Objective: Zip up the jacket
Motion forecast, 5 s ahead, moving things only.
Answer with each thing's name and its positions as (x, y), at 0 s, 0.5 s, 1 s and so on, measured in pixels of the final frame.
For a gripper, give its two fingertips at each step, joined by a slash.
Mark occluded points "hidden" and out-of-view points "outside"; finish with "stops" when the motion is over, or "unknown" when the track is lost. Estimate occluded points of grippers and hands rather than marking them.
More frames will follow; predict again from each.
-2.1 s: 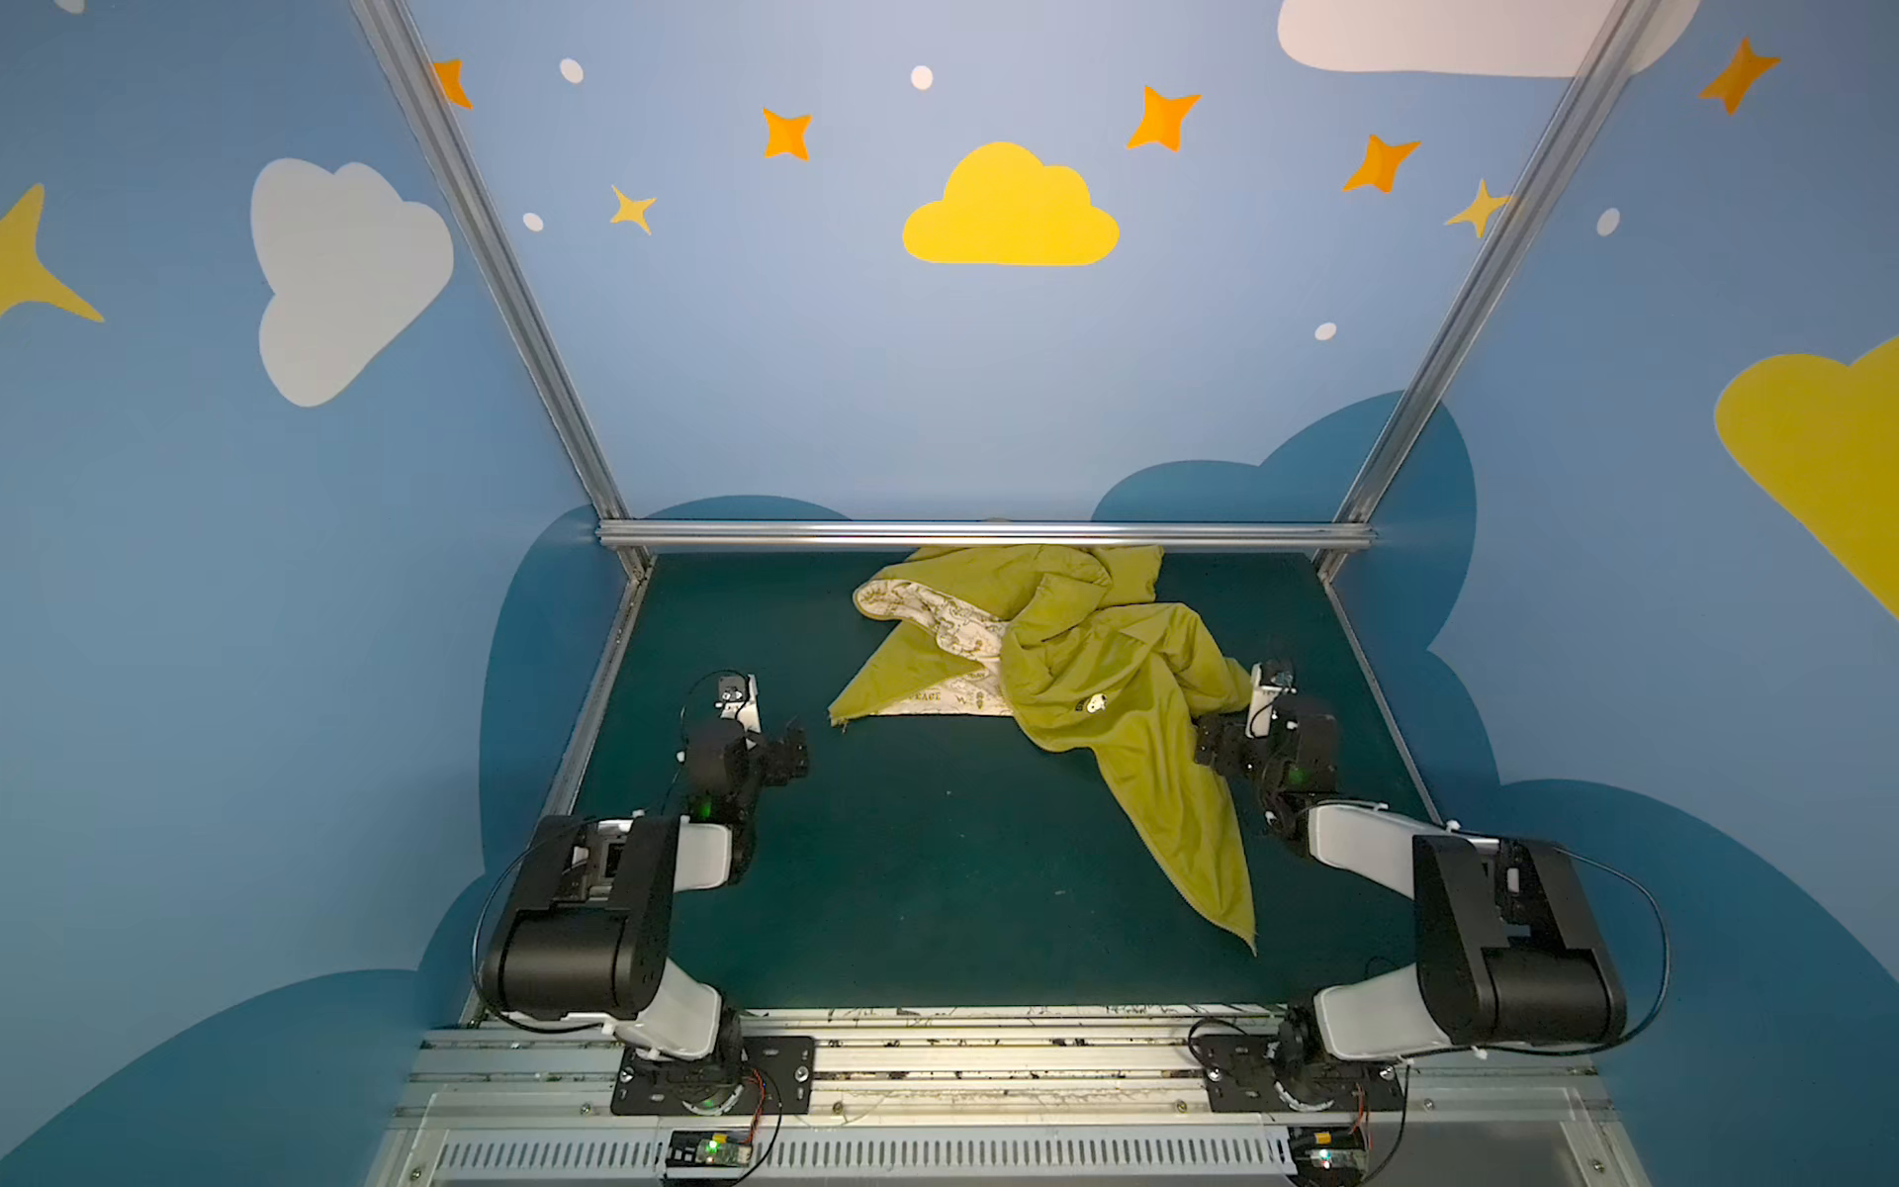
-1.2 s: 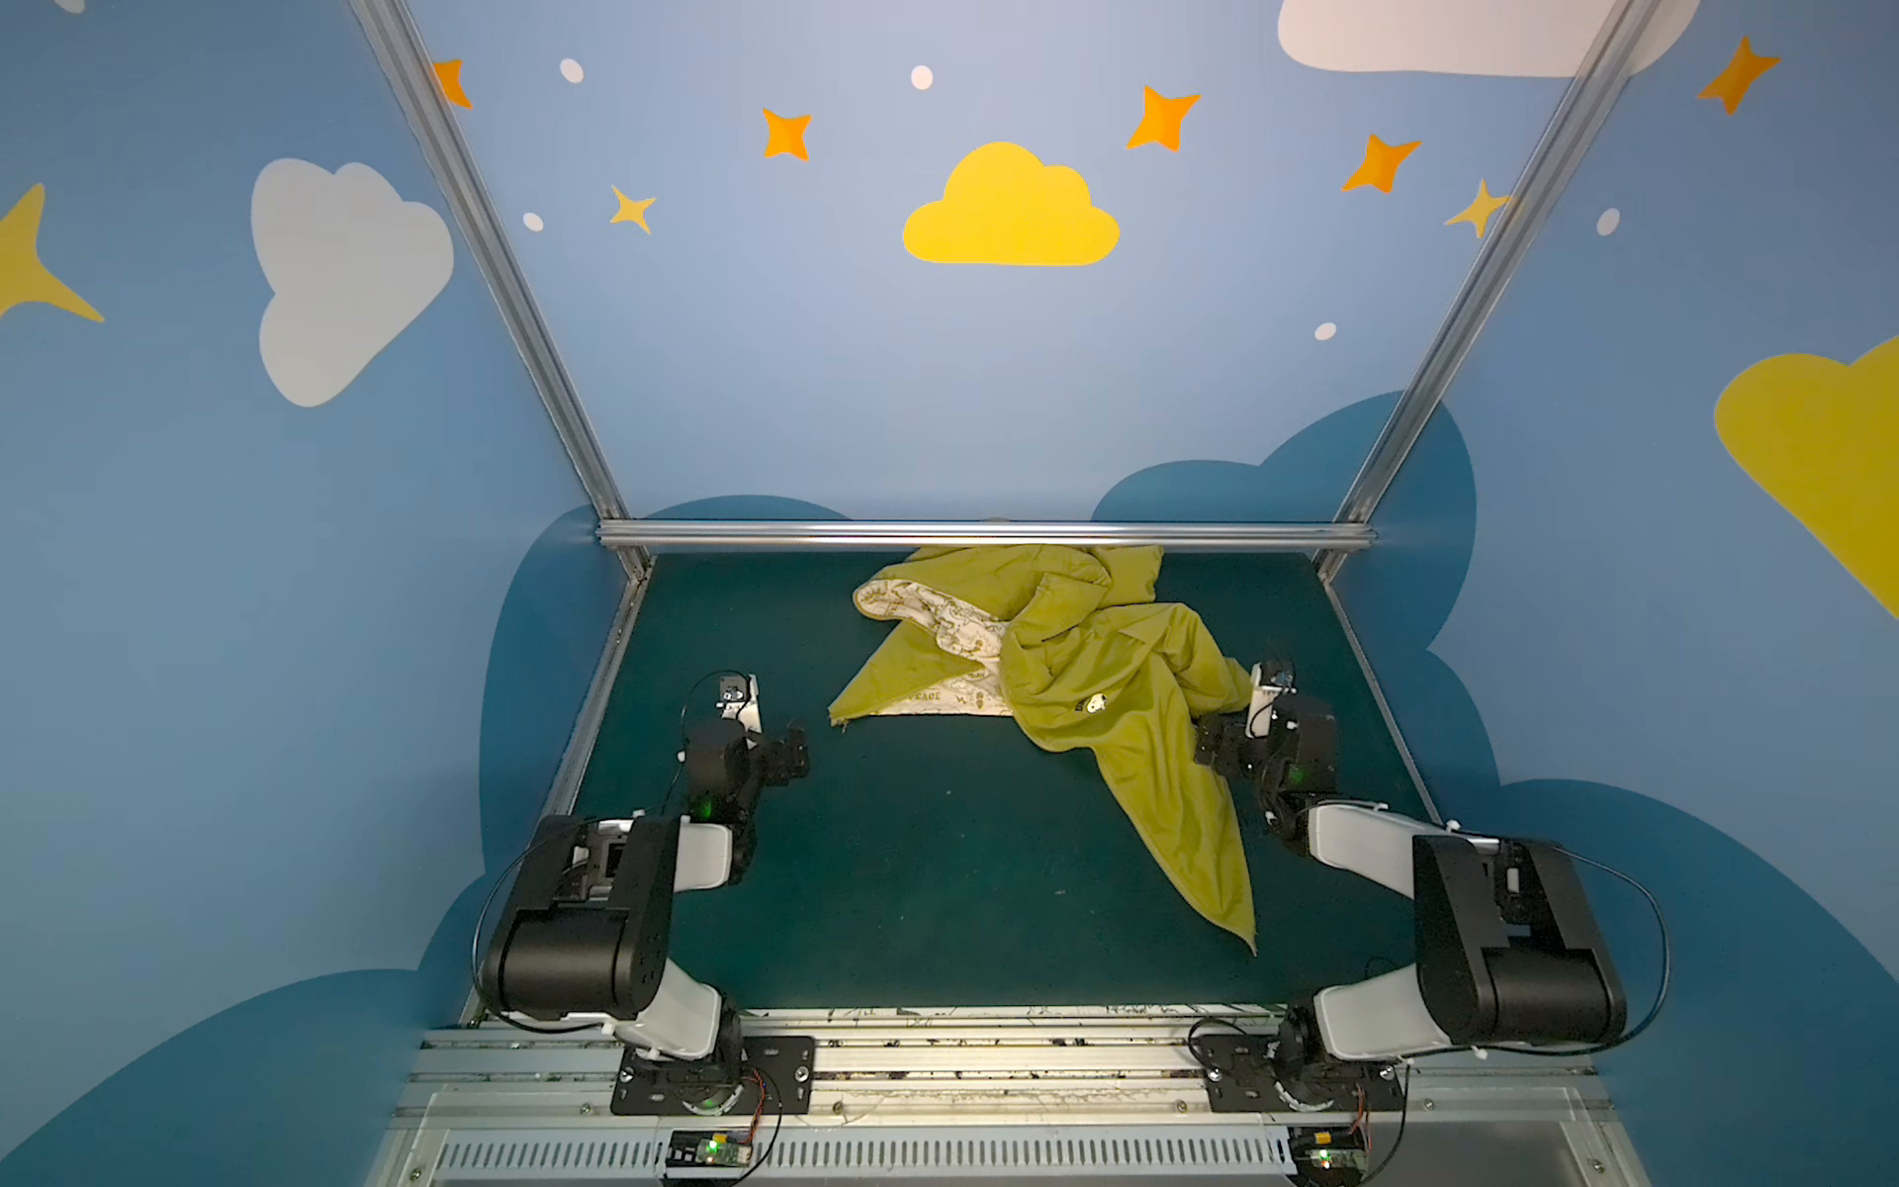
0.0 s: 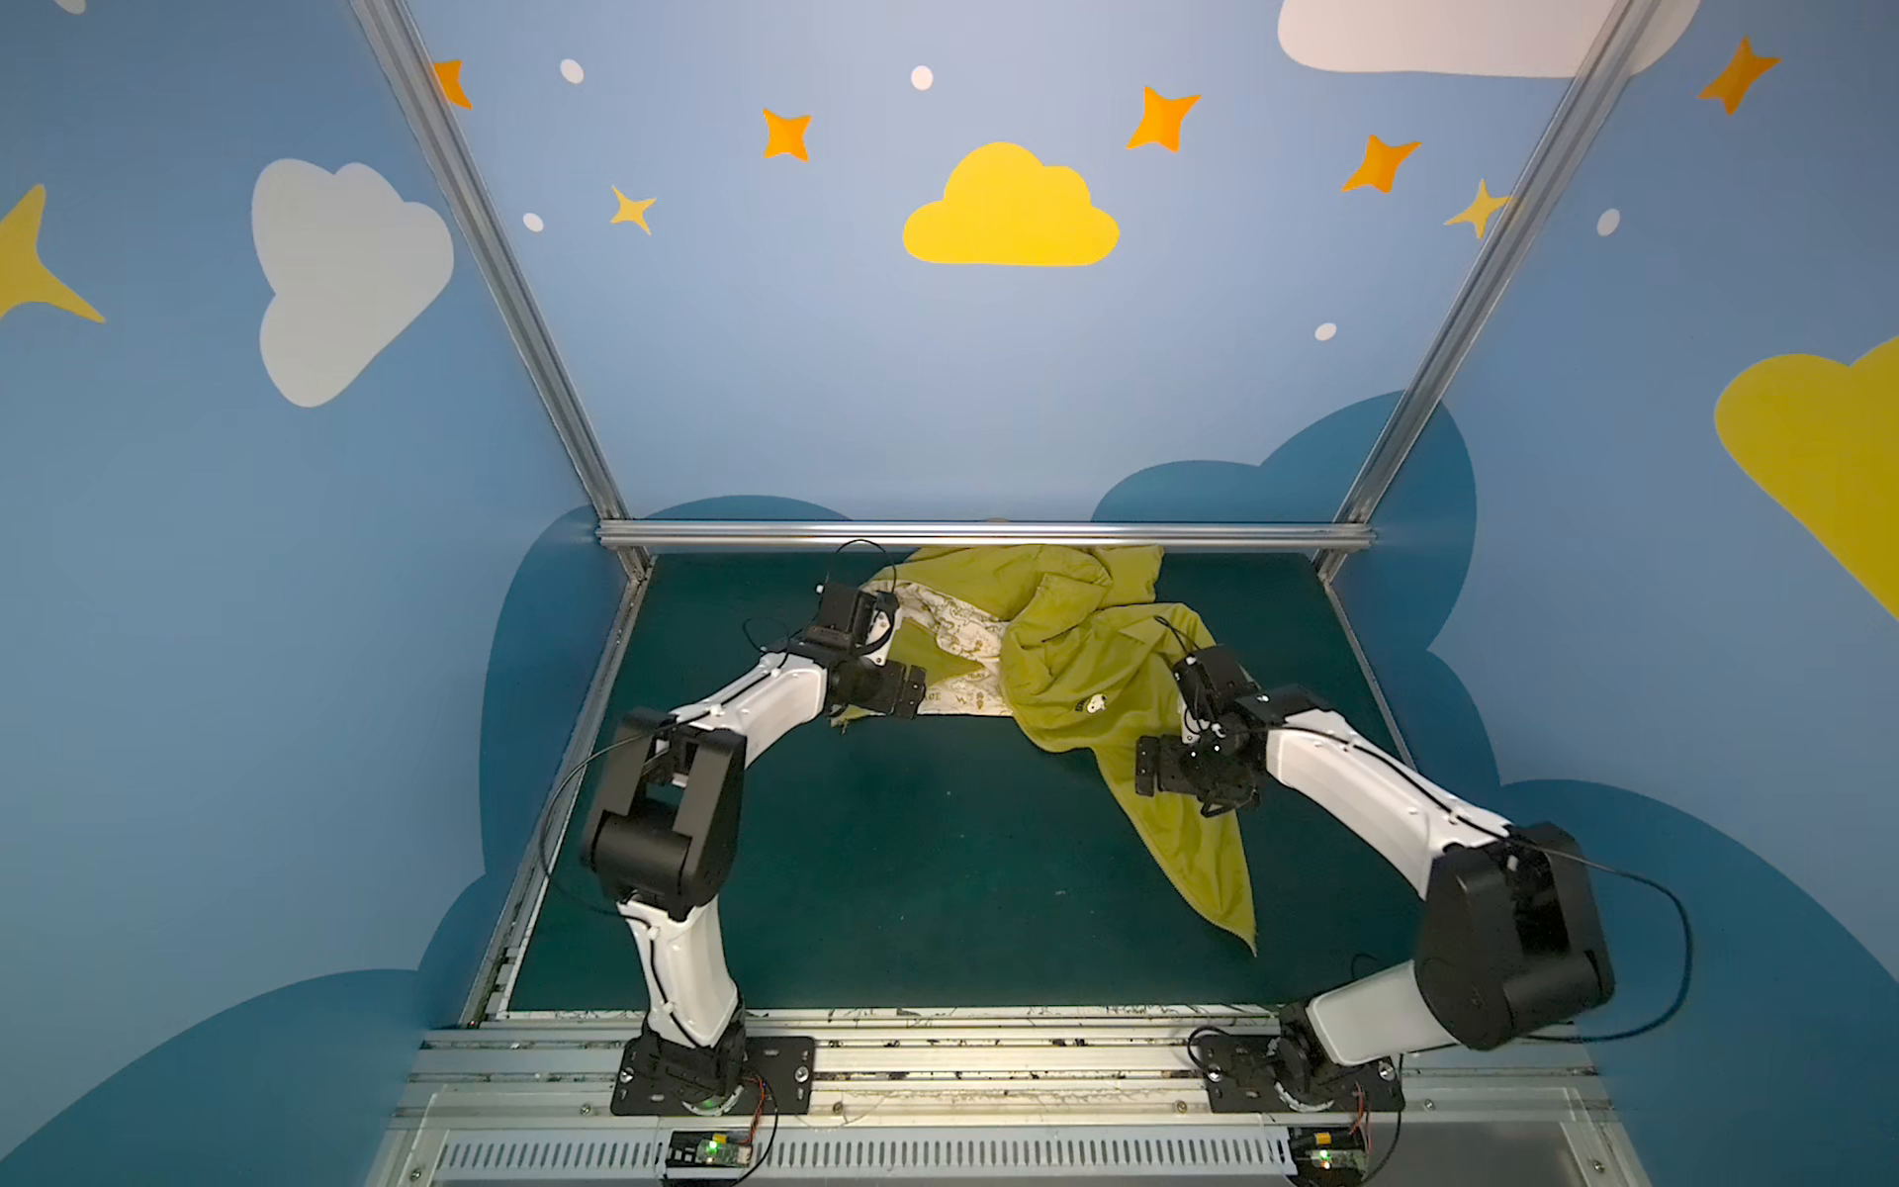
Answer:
green jacket with patterned lining: (1077, 677) (1064, 668) (1048, 657) (1040, 651) (1044, 656) stops
robot's left gripper: (862, 676)/(921, 691) (878, 689)/(909, 701) (890, 670)/(913, 675) (810, 715)/(863, 707) (832, 678)/(881, 677) (862, 685)/(905, 694) (895, 698)/(916, 704) (924, 706)/(947, 710) (910, 694)/(949, 711) (928, 679)/(942, 687) (892, 626)/(892, 626)
robot's right gripper: (1140, 784)/(1212, 794) (1161, 818)/(1175, 821) (1097, 710)/(1098, 710) (1055, 700)/(1101, 718) (1020, 793)/(1074, 796) (1014, 812)/(1068, 810) (1033, 815)/(1066, 811) (1046, 817)/(1047, 817) (1043, 790)/(1044, 790) (1015, 807)/(1065, 810) (997, 832)/(1054, 825)

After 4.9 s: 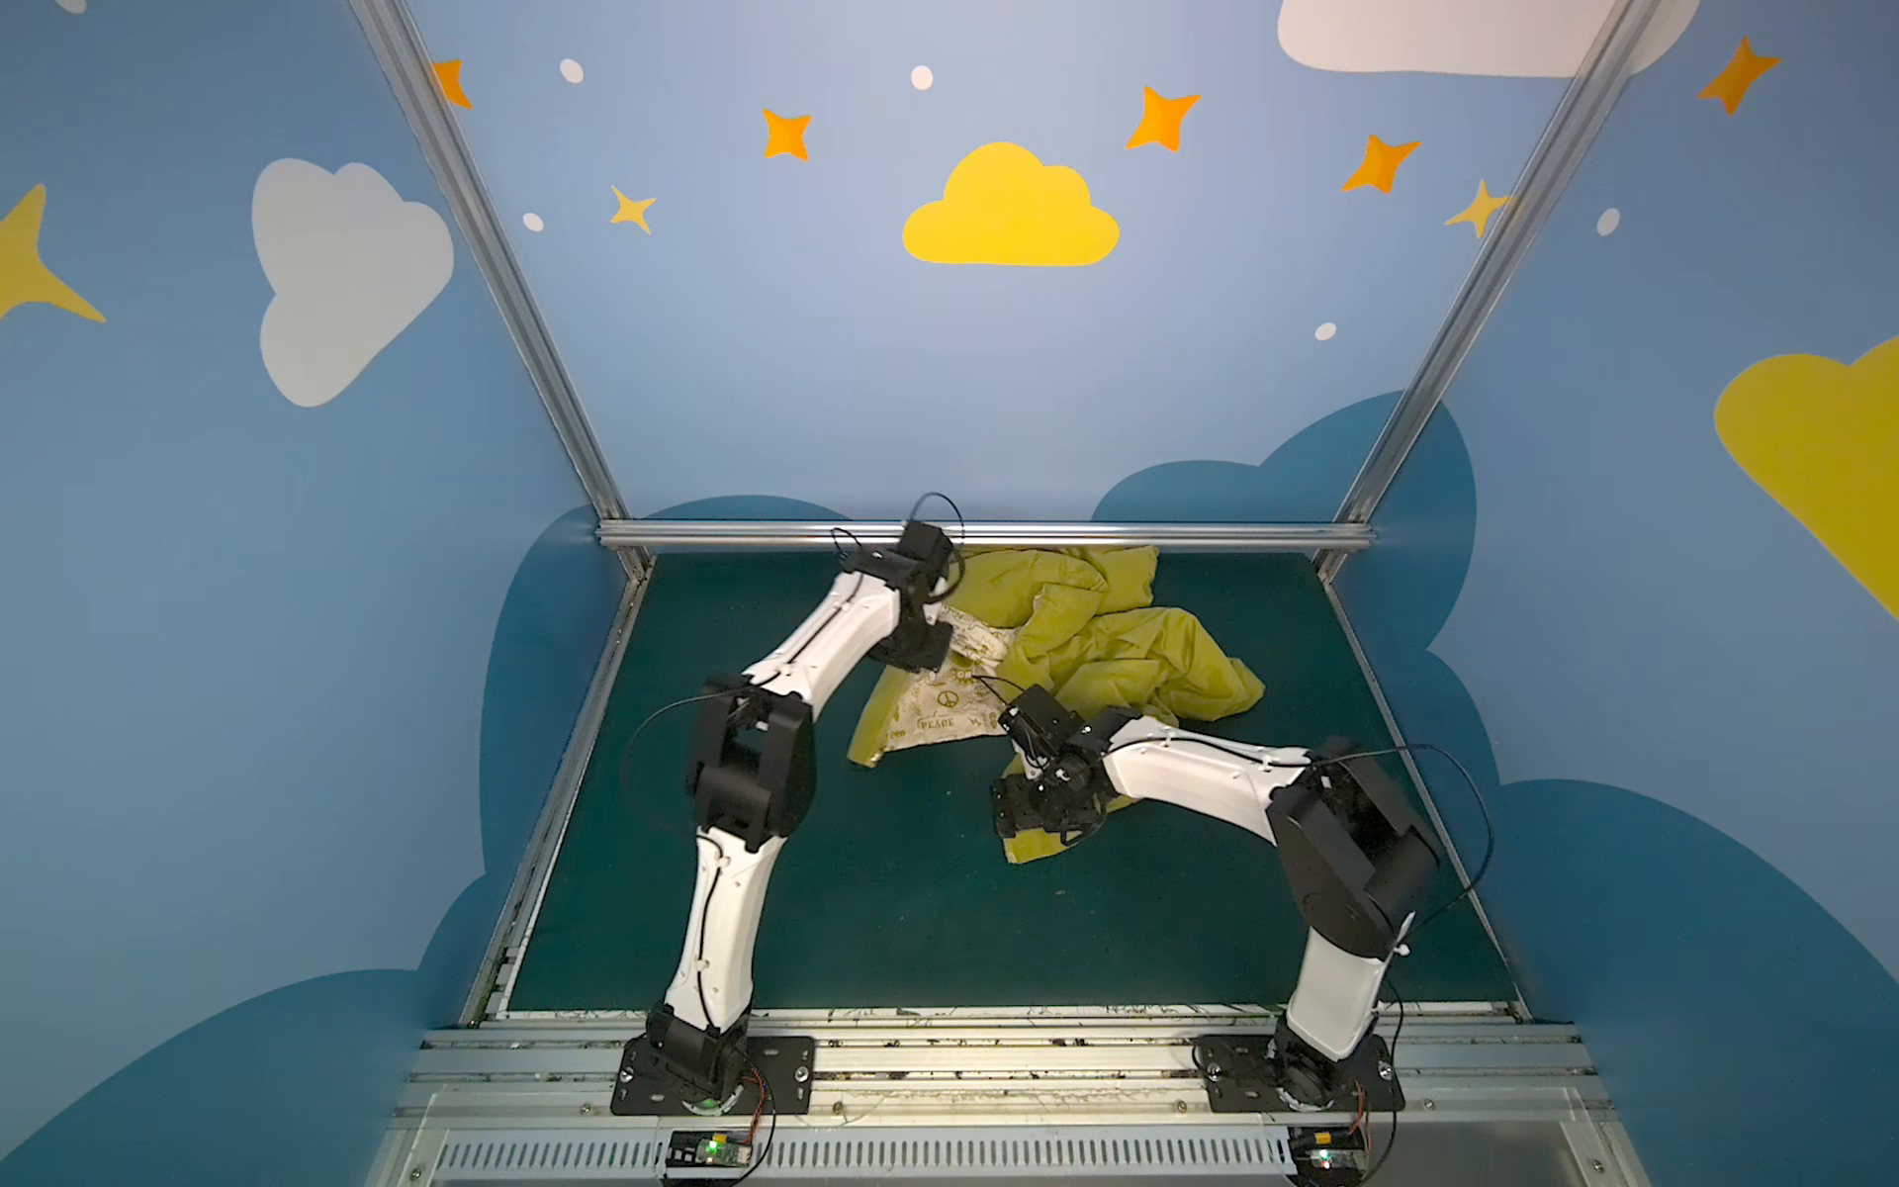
robot's left gripper: (914, 660)/(914, 660) (903, 680)/(905, 679) (822, 758)/(873, 747) (843, 813)/(894, 796) (879, 781)/(897, 775) (930, 761)/(930, 761) (905, 803)/(947, 800) (907, 821)/(948, 817) (900, 794)/(941, 787) (918, 800)/(918, 799) (949, 784)/(950, 784)
robot's right gripper: (998, 827)/(1054, 822) (1012, 835)/(1044, 830) (995, 830)/(1033, 822) (973, 811)/(1006, 805) (1019, 844)/(1069, 834) (1034, 856)/(1071, 851) (1033, 856)/(1063, 852) (1018, 868)/(1056, 862) (986, 845)/(1011, 836) (981, 839)/(1000, 824) (960, 859)/(971, 831)

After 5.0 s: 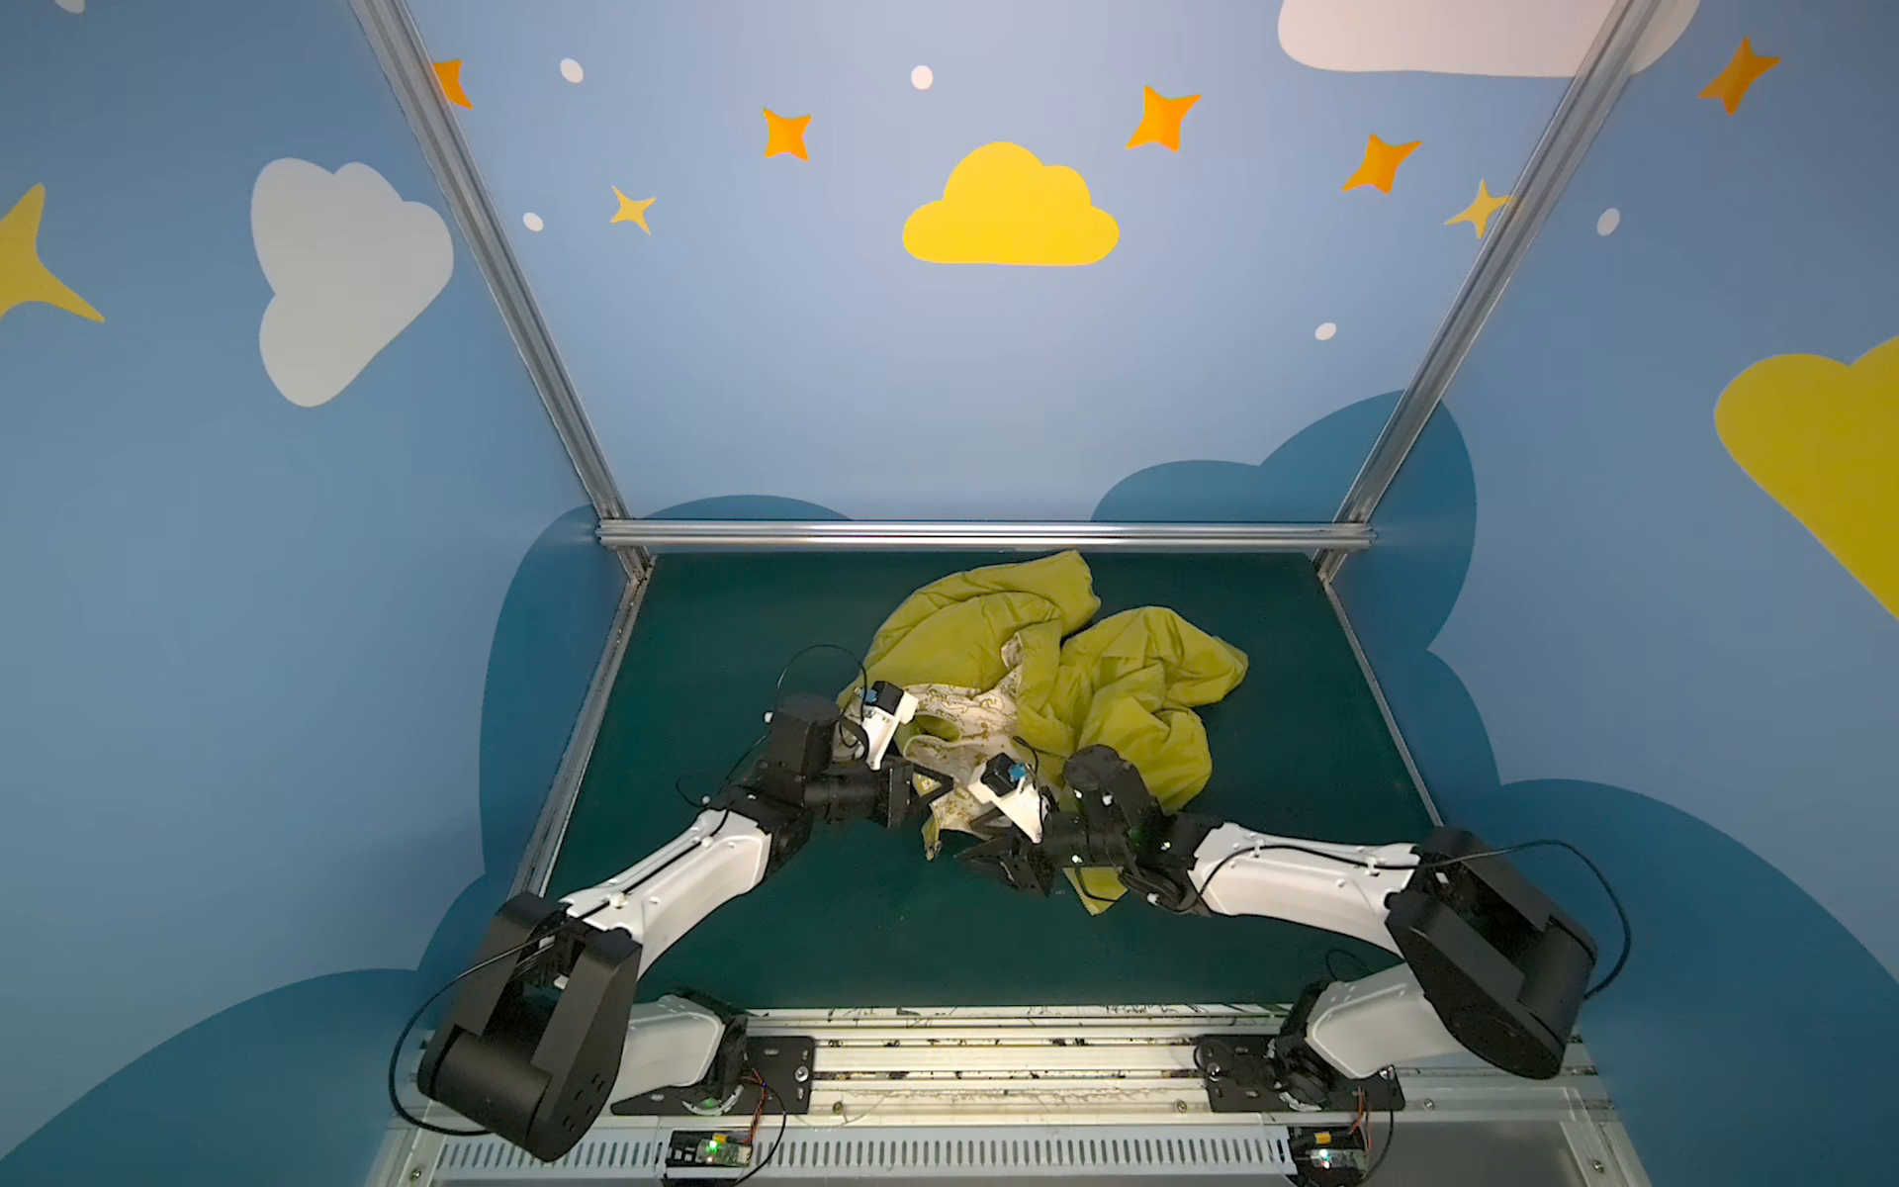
robot's left gripper: (950, 783)/(950, 783) (948, 778)/(948, 778) (943, 769)/(943, 769) (942, 759)/(942, 759) (939, 755)/(940, 754) (892, 771)/(923, 740) (935, 810)/(952, 777) (967, 797)/(975, 772) (981, 803)/(987, 780) (989, 811)/(997, 787) (999, 797)/(1006, 778)
robot's right gripper: (960, 860)/(970, 831) (948, 867)/(960, 836) (920, 829)/(939, 802) (929, 823)/(954, 806) (935, 804)/(942, 801) (947, 791)/(948, 790) (973, 770)/(973, 770) (989, 773)/(989, 773) (999, 782)/(1000, 782) stops

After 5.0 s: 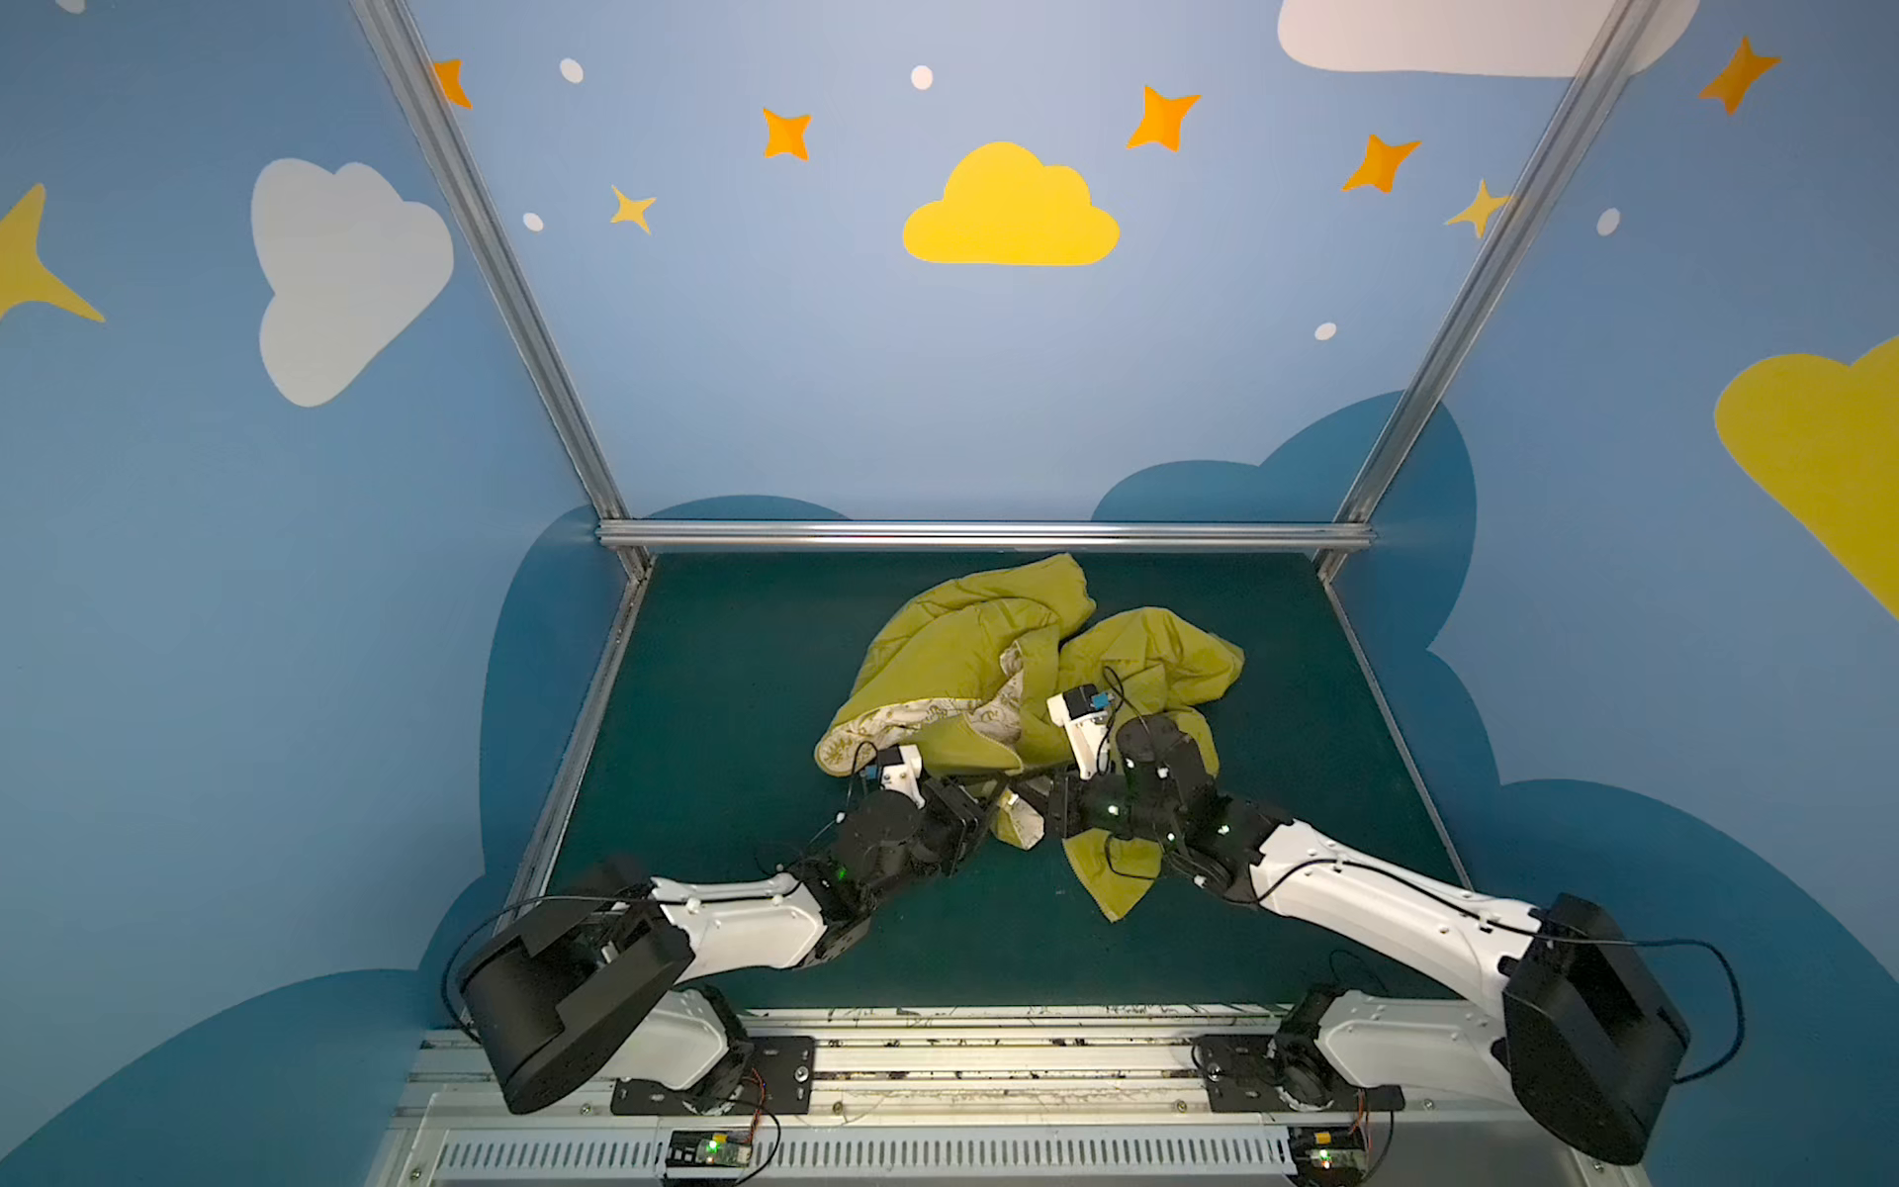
robot's left gripper: (999, 797)/(1006, 778) (1002, 790)/(1006, 783) (993, 785)/(993, 785) (981, 788)/(982, 788) (974, 784)/(974, 784) (948, 782)/(948, 782) (917, 790)/(917, 790) (921, 802)/(921, 802) (923, 806)/(923, 806) (927, 805)/(927, 805) (934, 791)/(934, 791)
robot's right gripper: (1011, 783)/(1012, 782) (1011, 796)/(1011, 796) (1026, 806)/(1057, 799) (1087, 874)/(1140, 864) (1082, 883)/(1123, 875) (1085, 844)/(1086, 844) (1022, 743)/(1077, 741) (1034, 822)/(1091, 814) (1027, 833)/(1078, 826) (1041, 825)/(1052, 824) (1034, 785)/(1035, 785)

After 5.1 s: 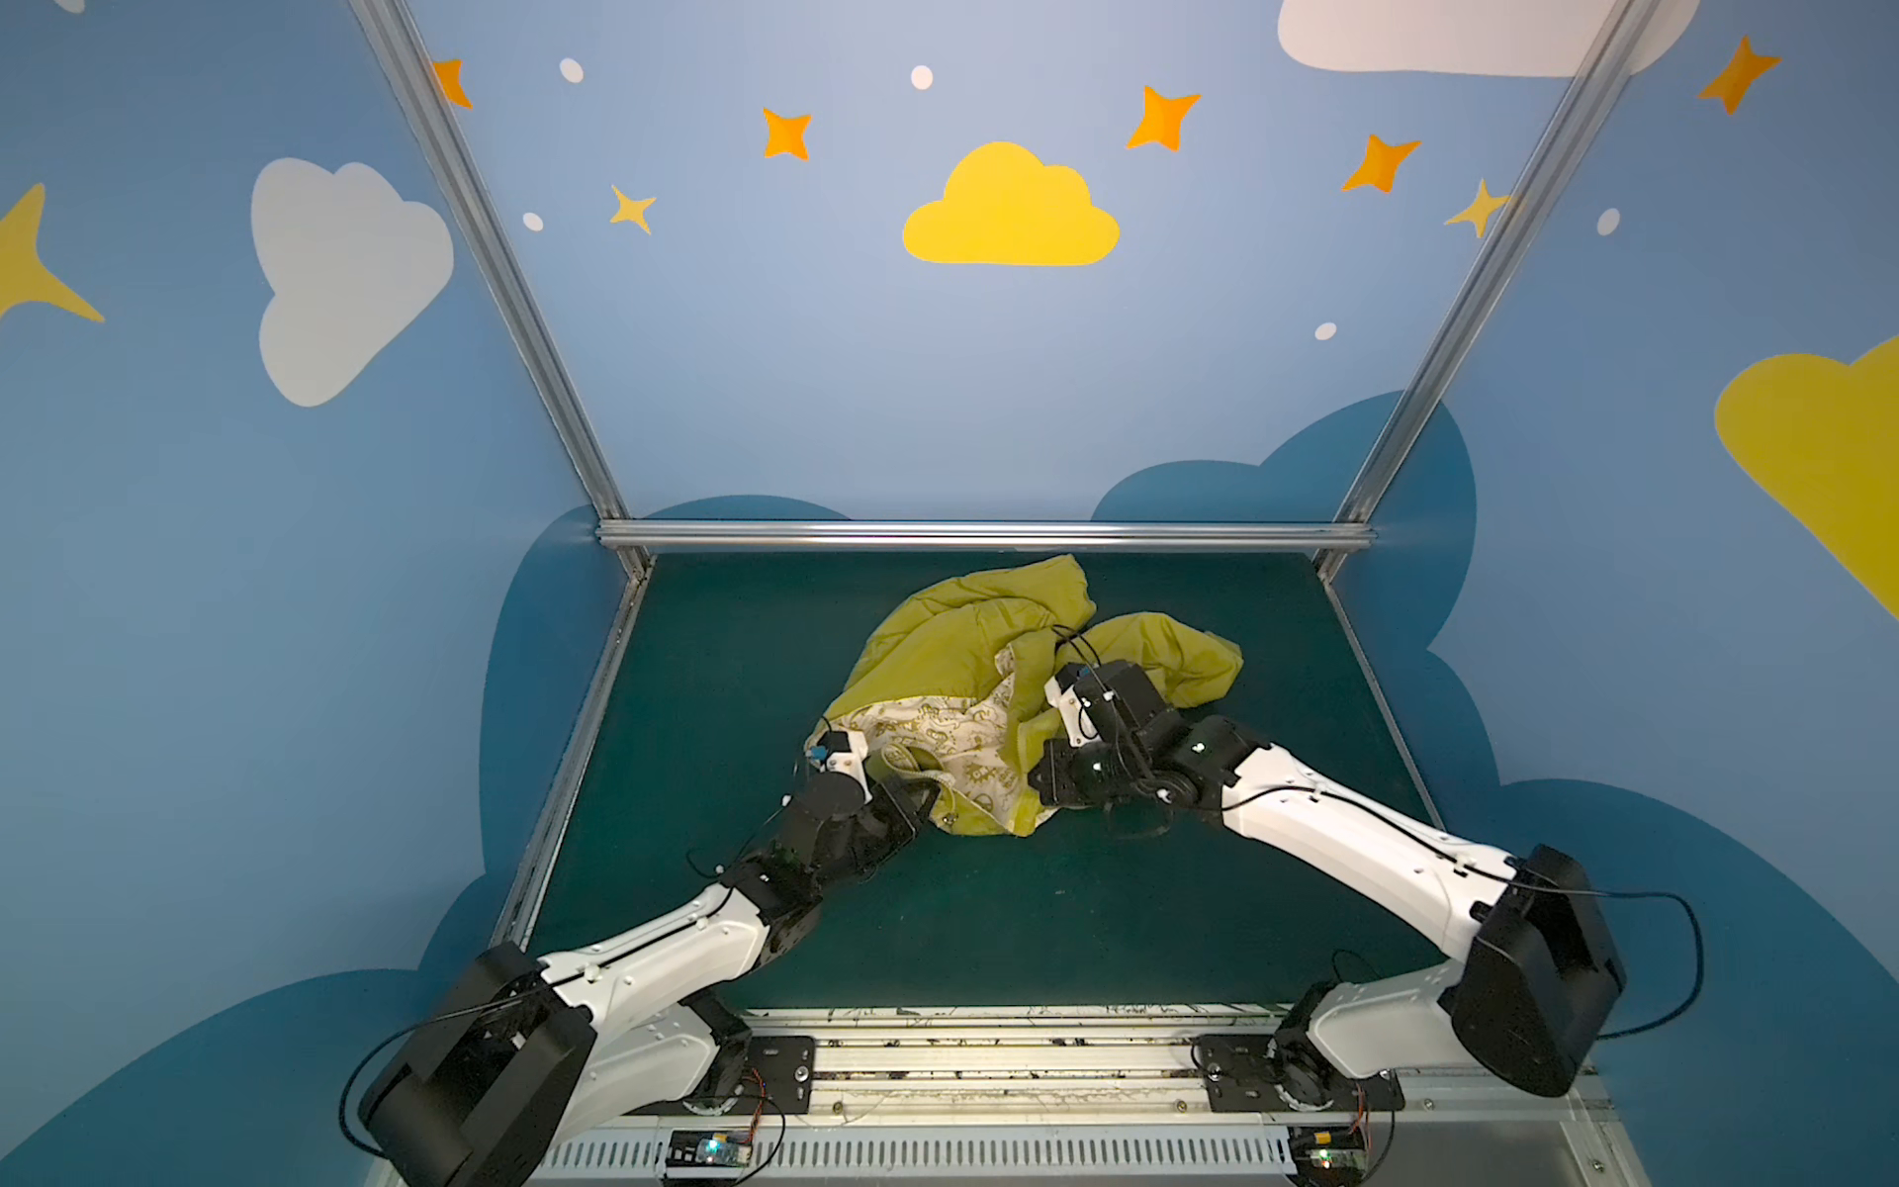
green jacket with patterned lining: (1012, 691) (988, 685) (933, 765) (918, 782) stops
robot's left gripper: (936, 789)/(936, 789) (872, 689)/(872, 689) (842, 744)/(842, 744) (884, 796)/(884, 796) (885, 776)/(885, 776) (887, 768)/(887, 768) (888, 782)/(888, 782) (888, 778)/(888, 778) (890, 783)/(890, 783) (893, 762)/(893, 762) (896, 721)/(899, 718)
robot's right gripper: (1030, 780)/(1031, 780) (953, 611)/(954, 611) (1006, 705)/(1007, 705) (1027, 754)/(1028, 754) (1018, 736)/(1018, 736) (968, 754)/(980, 753) (961, 781)/(991, 780) (946, 782)/(970, 785) (955, 776)/(966, 780) (958, 753)/(958, 754) (951, 738)/(951, 738)

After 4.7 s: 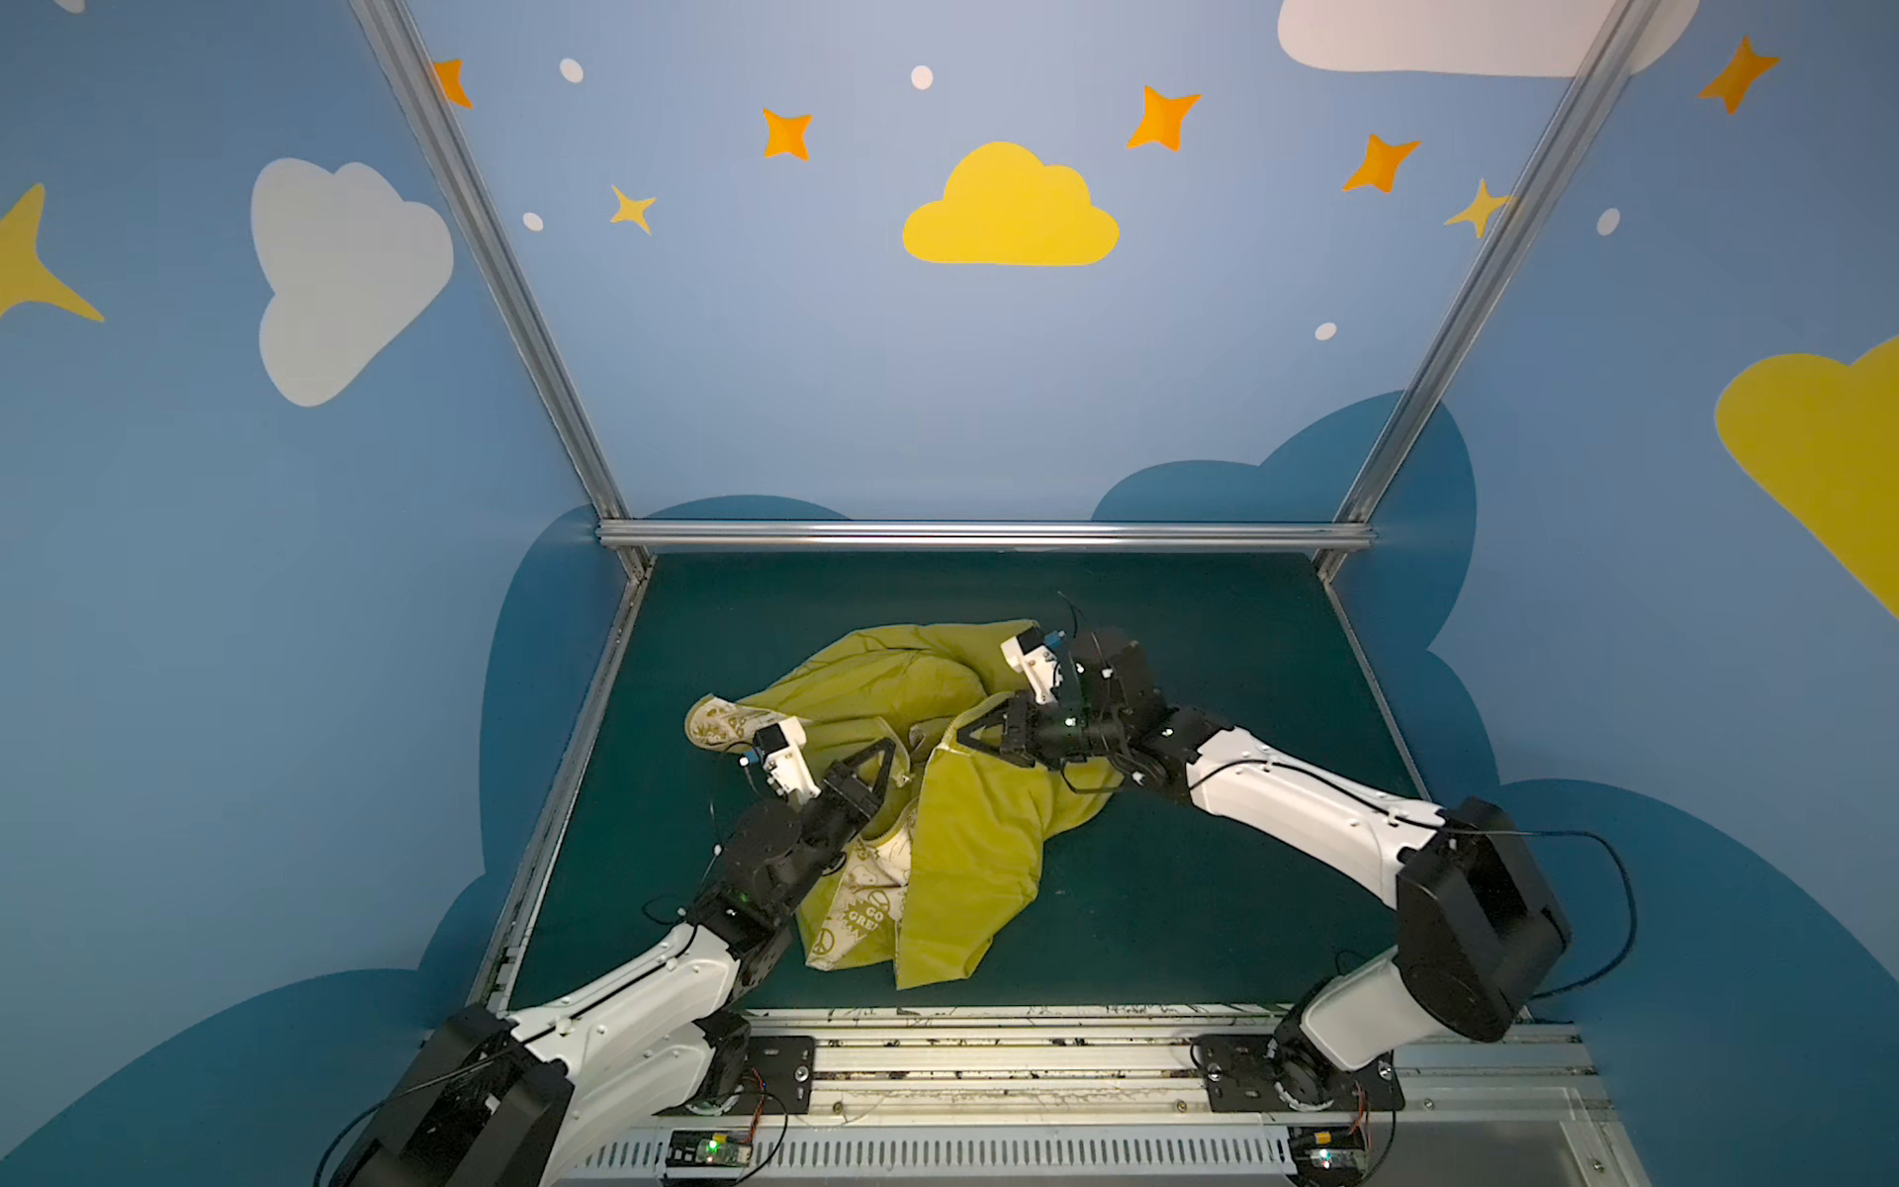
robot's left gripper: (893, 745)/(893, 745) (890, 729)/(903, 718) (843, 809)/(883, 786) (889, 770)/(954, 753) (867, 786)/(924, 767) (873, 763)/(875, 762) (859, 802)/(901, 790) (836, 845)/(836, 845) (782, 873)/(812, 852) (819, 888)/(866, 840) (832, 868)/(859, 832)
robot's right gripper: (958, 737)/(958, 737) (981, 742)/(981, 742) (1040, 771)/(1041, 771) (1086, 781)/(1087, 781) (1086, 775)/(1087, 775) stops

